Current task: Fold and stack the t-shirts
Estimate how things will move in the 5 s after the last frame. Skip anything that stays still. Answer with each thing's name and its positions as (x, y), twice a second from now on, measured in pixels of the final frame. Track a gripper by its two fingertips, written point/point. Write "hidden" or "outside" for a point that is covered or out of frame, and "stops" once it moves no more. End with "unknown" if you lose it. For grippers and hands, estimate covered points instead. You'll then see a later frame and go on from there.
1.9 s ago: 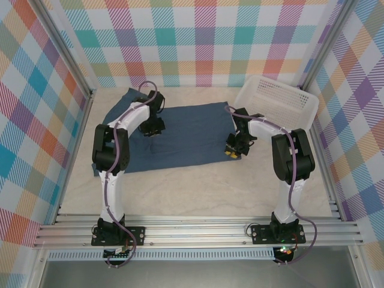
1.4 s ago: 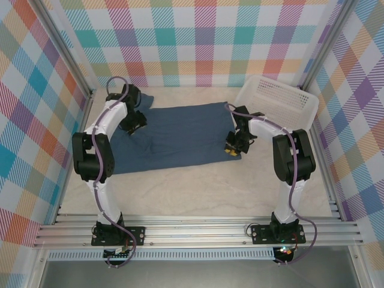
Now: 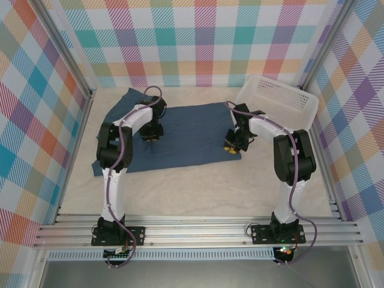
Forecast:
robot's left gripper: (150, 140)/(153, 140) (151, 139)/(152, 139) (150, 136)/(153, 136) (150, 136)/(153, 136) (151, 138)/(152, 138) (151, 136)/(151, 136) (150, 136)/(150, 136) (154, 138)/(154, 138) (155, 135)/(155, 135) (153, 135)/(161, 134) (119, 155)/(122, 152)

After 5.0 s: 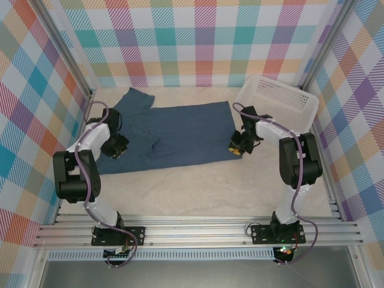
dark blue t-shirt: (166, 135) (166, 140) (169, 154) (169, 165) (169, 168) stops
white plastic basket: (276, 106) (276, 106) (276, 106) (276, 106) (276, 105) (277, 105) (278, 105) (281, 103) (284, 102) stops
robot's left gripper: (119, 155)/(122, 153) (118, 172)/(120, 170) (117, 188)/(119, 186) (119, 197)/(121, 194) (114, 171)/(120, 164) (133, 124)/(139, 118) (133, 118)/(139, 113) (132, 117)/(139, 112) (131, 119)/(137, 113) (131, 115)/(137, 110) (131, 114)/(137, 108)
robot's right gripper: (231, 150)/(234, 152) (233, 160)/(235, 161) (239, 185)/(242, 187) (244, 197)/(247, 198) (243, 176)/(248, 180) (237, 129)/(243, 134) (237, 130)/(241, 133) (246, 118)/(252, 121) (235, 126)/(241, 129) (237, 131)/(242, 134) (239, 133)/(240, 134)

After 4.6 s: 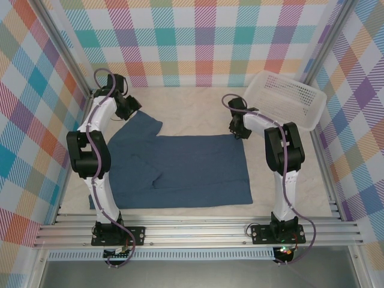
dark blue t-shirt: (169, 168) (169, 168) (169, 168) (169, 168) (169, 168) (169, 166) (169, 161) (171, 169) (172, 173) stops
robot's left gripper: (131, 115)/(137, 109) (130, 113)/(137, 107) (129, 106)/(136, 101) (136, 112)/(143, 108) (138, 113)/(140, 112) (137, 103)/(137, 103) (131, 102)/(131, 102) (115, 134)/(115, 134) (105, 163)/(105, 163) (101, 166)/(101, 166) (102, 182)/(102, 182)
robot's right gripper: (237, 131)/(242, 133) (240, 134)/(240, 134) (240, 133)/(240, 133) (237, 133)/(237, 133) (237, 131)/(237, 131) (239, 127)/(239, 127) (241, 127)/(241, 128) (244, 139)/(244, 139) (246, 153)/(246, 153) (249, 153)/(249, 153) (249, 169)/(249, 169)

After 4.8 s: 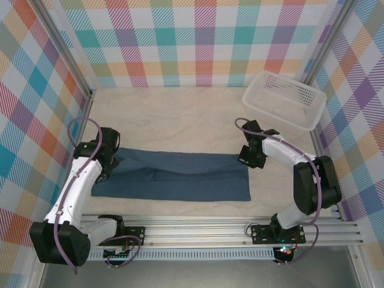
dark blue t-shirt: (171, 176) (171, 177) (171, 177) (170, 178) (170, 178) (170, 178) (170, 177) (173, 171) (176, 163) stops
robot's left gripper: (100, 172)/(100, 172) (101, 185)/(101, 185) (102, 189)/(102, 189) (94, 168)/(103, 159) (104, 151)/(111, 146) (106, 150)/(109, 148) (102, 154)/(102, 154) (101, 149)/(101, 149) (101, 141)/(105, 137) (110, 157)/(114, 153) (116, 161)/(119, 158)
robot's right gripper: (248, 164)/(248, 164) (250, 169)/(250, 169) (249, 173)/(249, 173) (248, 162)/(255, 166) (234, 158)/(238, 161) (234, 155)/(238, 157) (239, 157)/(242, 159) (241, 155)/(243, 156) (242, 143)/(245, 145) (238, 141)/(243, 144) (235, 144)/(240, 147)

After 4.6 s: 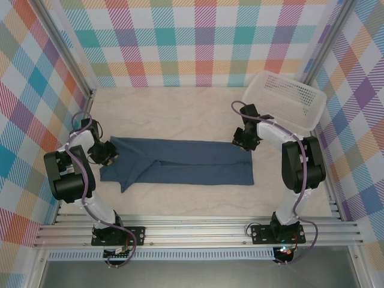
robot's left gripper: (112, 161)/(116, 158) (116, 160)/(118, 159) (114, 155)/(114, 155) (113, 157)/(113, 157) (111, 148)/(111, 148) (111, 142)/(111, 142) (112, 154)/(112, 153) (104, 158)/(109, 155) (125, 154)/(129, 152) (126, 167)/(128, 166) (125, 154)/(130, 151)

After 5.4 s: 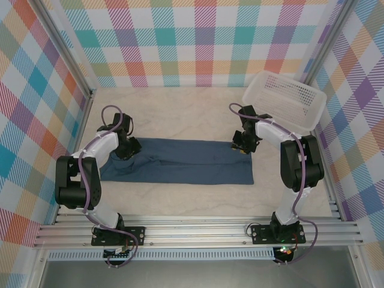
dark blue t-shirt: (177, 161) (177, 161) (177, 161) (178, 162) (178, 162) (178, 162) (178, 162) (188, 156) (198, 149) (192, 146) (177, 146)
robot's left gripper: (133, 155)/(137, 153) (138, 158)/(139, 157) (144, 164)/(144, 164) (149, 177)/(153, 176) (150, 172)/(155, 170) (149, 172)/(155, 170) (153, 177)/(157, 175) (154, 178)/(158, 176) (164, 139)/(167, 137) (177, 125)/(180, 123) (159, 123)/(162, 121)
robot's right gripper: (234, 149)/(240, 151) (234, 149)/(240, 151) (235, 147)/(241, 149) (235, 149)/(241, 152) (235, 150)/(241, 152) (236, 150)/(241, 152) (236, 150)/(241, 152) (243, 154)/(246, 156) (240, 180)/(244, 181) (213, 196)/(217, 198) (189, 197)/(193, 199)

